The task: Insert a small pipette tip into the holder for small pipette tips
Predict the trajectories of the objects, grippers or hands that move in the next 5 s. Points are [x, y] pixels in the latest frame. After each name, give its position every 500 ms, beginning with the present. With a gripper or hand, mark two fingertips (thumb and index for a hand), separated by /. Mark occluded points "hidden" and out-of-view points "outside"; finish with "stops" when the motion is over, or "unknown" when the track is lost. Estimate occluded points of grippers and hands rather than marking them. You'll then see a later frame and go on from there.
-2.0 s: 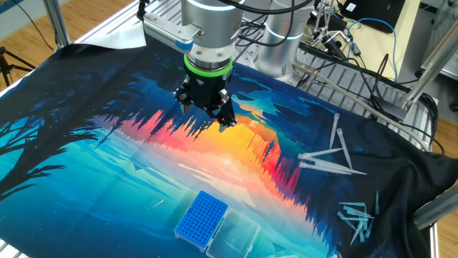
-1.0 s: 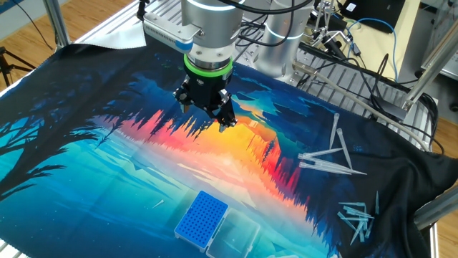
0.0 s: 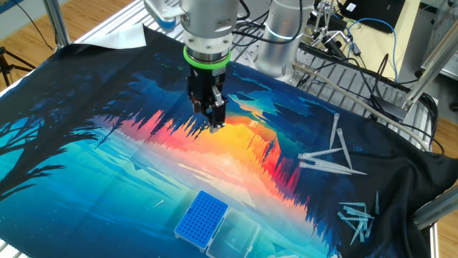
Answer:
gripper: [214, 131]/[198, 112] [209, 127]/[203, 118] [205, 124]/[204, 124] [200, 130]/[200, 130] [195, 137]/[195, 137] [188, 143]/[188, 143] [180, 151]/[180, 151] [170, 158]/[170, 158] [165, 161]/[165, 161] [162, 165]/[162, 165] [163, 168]/[163, 168]

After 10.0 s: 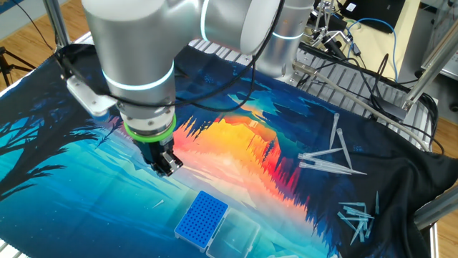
gripper: [162, 176]/[162, 176] [163, 182]/[163, 182] [162, 191]/[162, 191] [162, 191]/[162, 191] [162, 190]/[162, 190] [165, 192]/[162, 189] [167, 195]/[162, 189] [167, 194]/[162, 189] [166, 194]/[161, 188] [164, 194]/[158, 189] [162, 194]/[157, 188]

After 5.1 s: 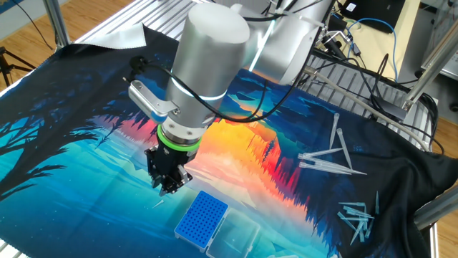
gripper: [162, 194]/[157, 188] [164, 196]/[158, 191] [164, 195]/[159, 189] [164, 195]/[159, 190] [165, 195]/[160, 189] [163, 195]/[158, 190] [164, 197]/[158, 192] [165, 197]/[159, 192] [165, 200]/[159, 195] [165, 201]/[160, 195] [164, 204]/[159, 198]

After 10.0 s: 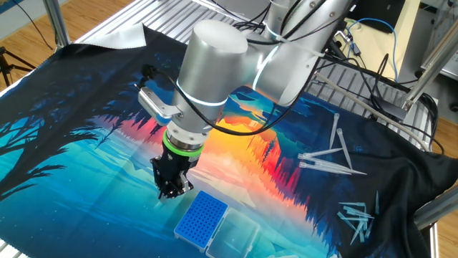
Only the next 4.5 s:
small clear pipette tip: [158, 203] [160, 200] [165, 199] [173, 197] [181, 196] [190, 195] [198, 193] [204, 193] [205, 197] [205, 198]
human hand: outside outside outside outside [340, 254]/[332, 247] [331, 249]/[328, 244] outside outside outside outside
gripper: [163, 200]/[162, 199] [164, 196]/[163, 195] [169, 195]/[168, 195] [175, 194]/[174, 193] [182, 193]/[182, 192] [191, 191]/[191, 190] [201, 189]/[200, 188] [205, 191]/[205, 190] stops

